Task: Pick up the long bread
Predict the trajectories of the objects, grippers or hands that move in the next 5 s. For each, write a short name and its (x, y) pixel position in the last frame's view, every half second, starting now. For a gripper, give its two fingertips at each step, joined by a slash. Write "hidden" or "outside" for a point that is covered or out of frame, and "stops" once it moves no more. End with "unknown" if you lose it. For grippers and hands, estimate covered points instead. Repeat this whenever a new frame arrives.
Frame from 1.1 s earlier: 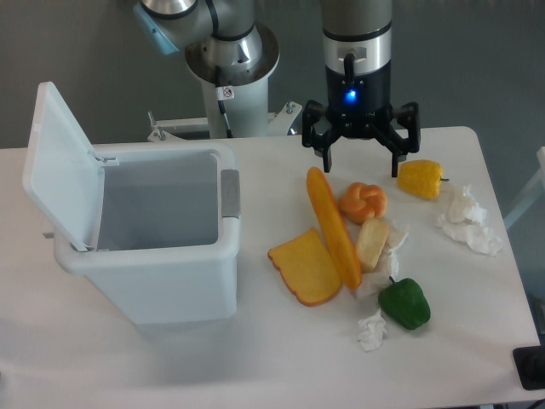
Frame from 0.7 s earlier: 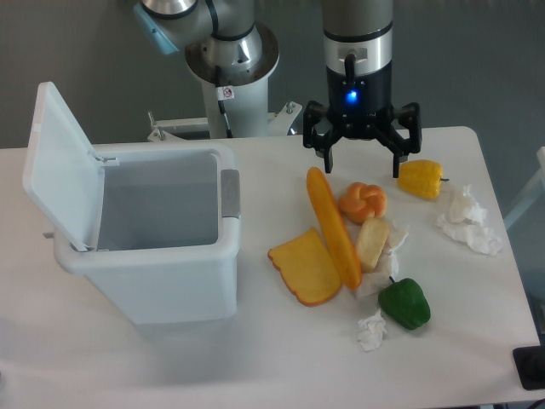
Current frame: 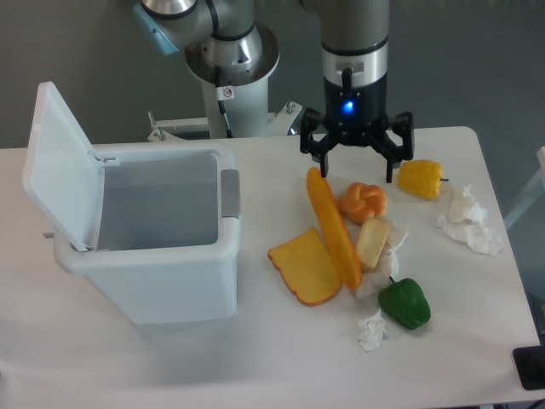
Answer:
gripper: (386, 179)/(326, 174) (377, 184)/(320, 179) (387, 198)/(331, 192) (391, 213)/(338, 208) (404, 224)/(352, 222) (395, 227)/(344, 228) (400, 226)/(351, 228) (397, 234)/(350, 236) (389, 242)/(344, 245) (383, 249)/(339, 252) (370, 259)/(327, 261)

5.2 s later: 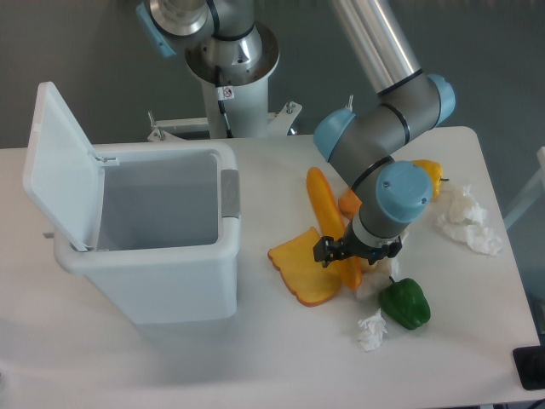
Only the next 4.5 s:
long orange bread: (333, 228) (333, 228) (333, 227) (339, 223) (346, 219) (350, 214) (344, 207) (343, 189) stops
gripper: (368, 260)/(326, 262) (364, 262)/(331, 264) (351, 264)/(342, 265) (348, 261)/(348, 261) (360, 252)/(360, 252) (362, 241)/(362, 241) (343, 236)/(343, 236) (340, 212)/(340, 212) stops

